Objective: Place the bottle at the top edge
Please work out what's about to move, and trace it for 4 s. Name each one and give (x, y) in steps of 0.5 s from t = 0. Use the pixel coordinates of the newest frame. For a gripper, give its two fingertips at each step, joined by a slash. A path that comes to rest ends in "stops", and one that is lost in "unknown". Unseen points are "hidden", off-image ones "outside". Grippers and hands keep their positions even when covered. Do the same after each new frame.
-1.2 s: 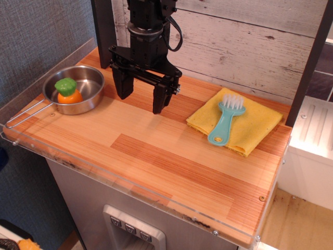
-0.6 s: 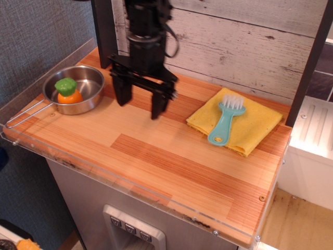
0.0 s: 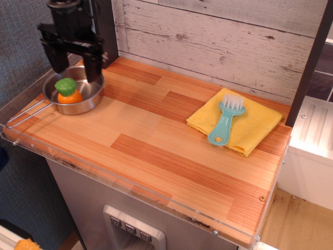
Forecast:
orange bottle with green top: (69, 93) (68, 93) (66, 93) (62, 83) (107, 83) (156, 88) (169, 91) (171, 88) (171, 88)
black robot gripper: (59, 72)/(92, 82) (46, 74)/(75, 83) (50, 89)/(74, 96) (47, 82)/(70, 87) (92, 81)/(115, 87) (143, 86)/(165, 94) (155, 91)/(179, 100) (151, 84)/(181, 94) (140, 65)/(172, 74)

